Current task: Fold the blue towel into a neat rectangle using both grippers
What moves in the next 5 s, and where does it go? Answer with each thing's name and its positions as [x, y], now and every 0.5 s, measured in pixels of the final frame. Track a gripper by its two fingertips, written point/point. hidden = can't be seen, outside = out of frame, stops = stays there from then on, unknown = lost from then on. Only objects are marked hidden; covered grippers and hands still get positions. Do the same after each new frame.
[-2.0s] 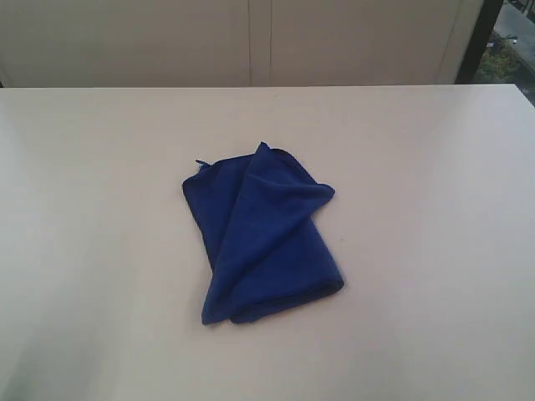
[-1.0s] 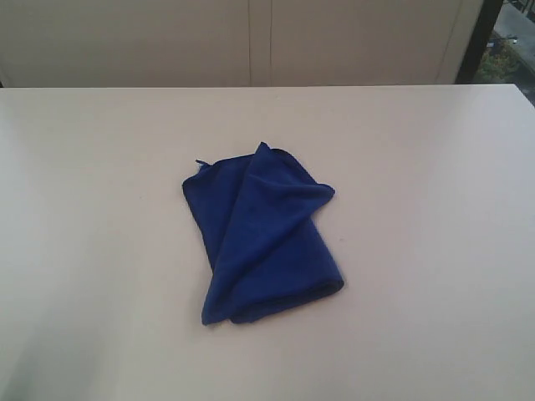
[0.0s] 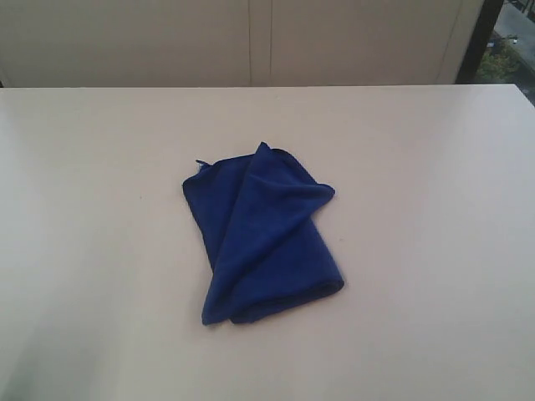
robot's right gripper: outside outside outside outside [427, 129]/[427, 129] [223, 163]/[223, 163] [187, 165]/[187, 165] [187, 164]/[210, 177] [190, 168]/[207, 178] [200, 179]/[201, 179] [254, 143]/[255, 143]

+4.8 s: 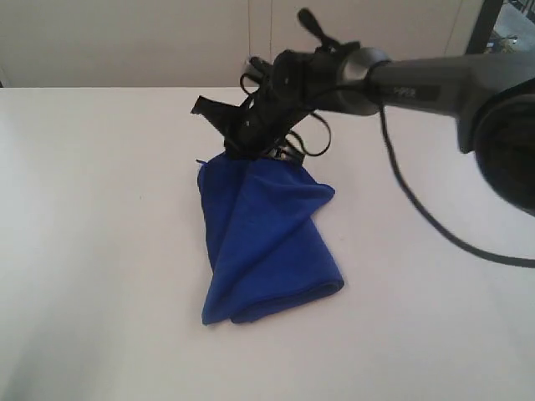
robot's left gripper: outside outside outside outside outside outside outside [19, 168]/[22, 168] [133, 150]/[136, 150] [181, 158]/[207, 167] [207, 151]/[234, 166]
robot's right gripper: [225, 157]/[226, 157] [292, 159]/[292, 159] [296, 162]/[297, 162] [295, 161]/[296, 161] [292, 162]/[293, 161] [292, 162]/[293, 162] [293, 163]/[293, 163] stops

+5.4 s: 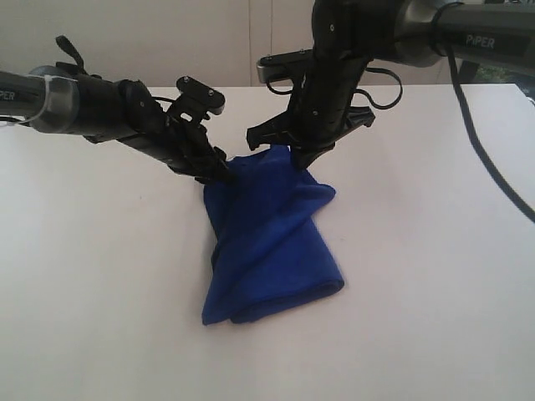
blue towel: [267, 234] [267, 234] [268, 204] [271, 201] [277, 250] [277, 284] [272, 270] [273, 261] [272, 250] stops
robot's left gripper: [212, 165]/[238, 180] [232, 169]/[235, 170] [183, 137]/[185, 138] [95, 96]/[98, 98] outside [26, 137]/[31, 139] [94, 144]/[98, 145] [79, 151]/[82, 152] [83, 166]/[87, 167] [92, 163]/[96, 163] [94, 167]/[100, 168]
robot's right gripper: [294, 166]/[294, 166] [294, 166]/[294, 166] [336, 133]/[337, 132] [409, 69]/[409, 69] outside [487, 112]/[488, 112] [453, 132]/[454, 132] [473, 124]/[474, 124] [456, 144]/[457, 143] [453, 138]/[454, 138] [441, 152]/[449, 151]

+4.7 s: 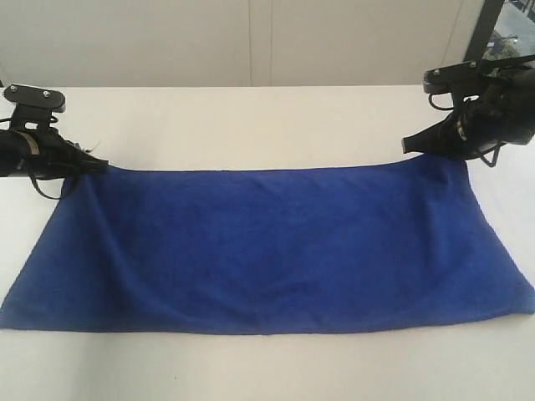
robot's left gripper: [95, 169]/[98, 170] [84, 164]/[111, 170] [49, 138]/[88, 147] [46, 154]/[83, 163] [50, 228]/[53, 229] [57, 249]/[60, 250] [51, 254]/[54, 255] [44, 255]/[47, 256] [47, 241]/[50, 243] [34, 248]/[37, 248] [45, 309]/[48, 310]
robot's right gripper: [447, 147]/[448, 147] [434, 152]/[459, 149] [475, 121]/[504, 119] [468, 129]/[489, 129] [453, 162]/[453, 162] [450, 192]/[451, 192] [451, 192]/[451, 192] [451, 192]/[451, 192] [460, 171]/[460, 171] [485, 184]/[486, 184] [495, 270]/[495, 270]

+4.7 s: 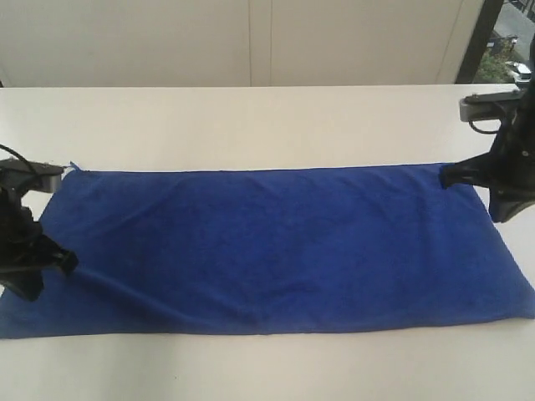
robot's left gripper: [35, 292]/[38, 293] [49, 310]/[52, 311] [49, 316]/[52, 317] [43, 321]/[46, 323] [43, 321]/[46, 323] [43, 321]/[46, 323] [43, 321]/[46, 323] [32, 309]/[35, 311] outside outside outside
robot's right gripper: [492, 218]/[492, 218] [496, 291]/[496, 291] [491, 302]/[491, 302] [494, 314]/[494, 314] [504, 319]/[504, 319] [501, 297]/[501, 297] [528, 329]/[528, 329] [526, 279]/[527, 279] [499, 231]/[499, 231] [493, 216]/[494, 216] [473, 221]/[501, 223]

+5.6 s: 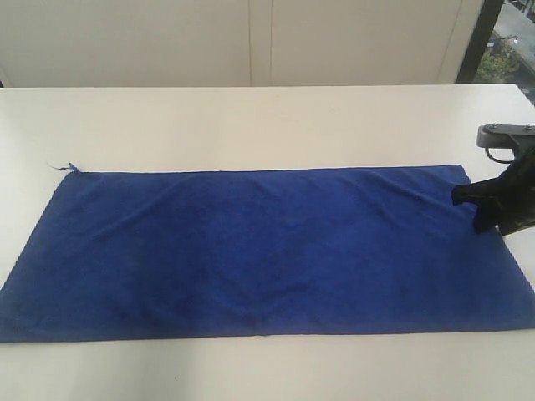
blue towel: [263, 254] [270, 254] [299, 254] [314, 250] [260, 249] [219, 256] [207, 256] stops
robot's right gripper: [471, 230]/[497, 232] [483, 236]/[484, 236] outside [530, 179]/[531, 179] [271, 116]/[272, 115] [126, 234]/[127, 234] [109, 176]/[110, 175] [98, 231]/[119, 220] [206, 159]/[211, 157] [258, 174]/[259, 174] [317, 174]/[318, 174]

